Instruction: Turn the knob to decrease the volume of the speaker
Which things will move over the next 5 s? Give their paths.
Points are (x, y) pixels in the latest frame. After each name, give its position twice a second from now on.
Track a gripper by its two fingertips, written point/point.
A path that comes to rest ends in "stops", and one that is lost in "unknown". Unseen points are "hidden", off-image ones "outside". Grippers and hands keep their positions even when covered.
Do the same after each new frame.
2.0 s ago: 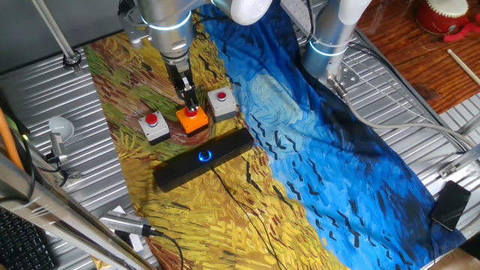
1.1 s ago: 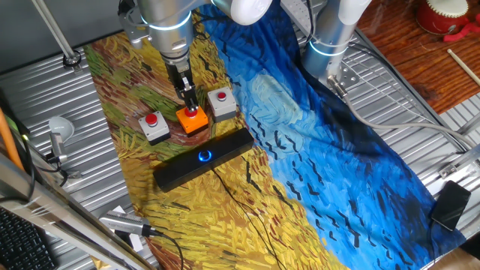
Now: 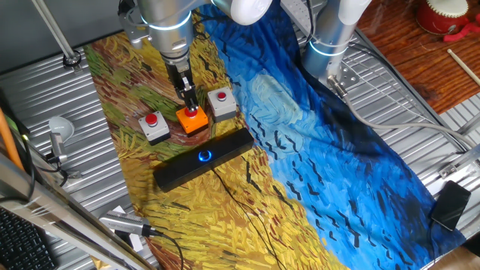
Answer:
gripper: (192, 109)/(178, 85) (192, 108)/(178, 89) (188, 103)/(183, 97) (185, 100)/(185, 100) (184, 100)/(184, 100) (179, 102)/(179, 102) (174, 104)/(174, 104) (175, 104)/(175, 104) (175, 104)/(175, 104) (178, 110)/(178, 110) (185, 124)/(185, 124)

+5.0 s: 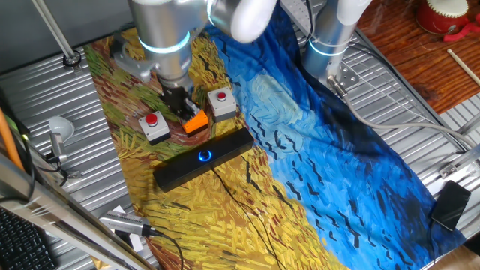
gripper: (184, 121)/(184, 121) (188, 127)/(185, 125) (187, 126)/(187, 126) (189, 128)/(184, 125) (190, 131)/(185, 128) (197, 141)/(191, 137) (201, 143)/(191, 137) stops

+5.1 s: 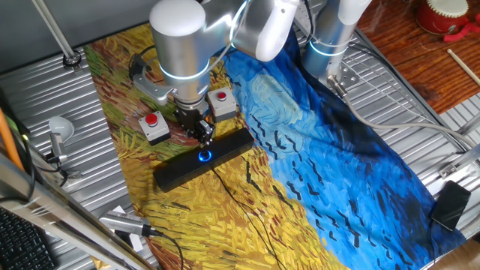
gripper: (202, 144)/(191, 137) (204, 144)/(194, 137) (207, 151)/(198, 143) (209, 152)/(198, 144) (210, 153)/(197, 143) (208, 159)/(194, 148) (210, 159)/(196, 148) (209, 157)/(200, 150) stops

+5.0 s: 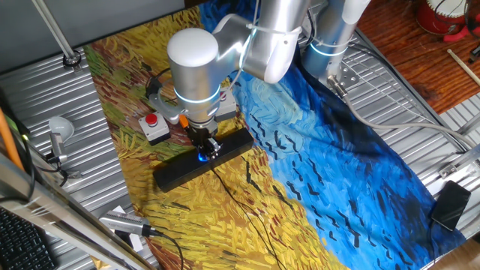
gripper: (208, 157)/(202, 152) (208, 156)/(202, 152) (209, 156)/(202, 153) (209, 155)/(201, 154) (209, 153)/(202, 155) (209, 152)/(202, 156) (208, 151)/(203, 156) (207, 151)/(203, 157) (207, 150)/(203, 157) (212, 145)/(199, 159) (212, 146)/(198, 158)

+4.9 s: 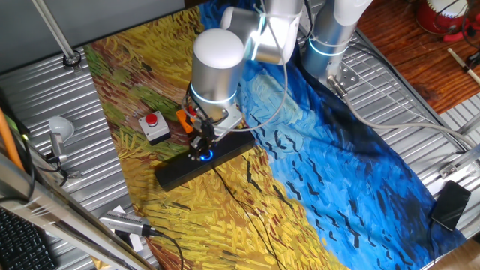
wooden drumstick: (465, 67) (465, 55) (464, 35) (463, 16) (462, 8) (463, 7) hidden hidden hidden (461, 2) hidden
gripper: (212, 146)/(199, 158) (213, 147)/(197, 157) (212, 149)/(194, 156) (211, 152)/(192, 154) (209, 155)/(189, 153) (208, 157)/(189, 151) (207, 158)/(190, 149) (208, 159)/(191, 150) (212, 158)/(196, 149) stops

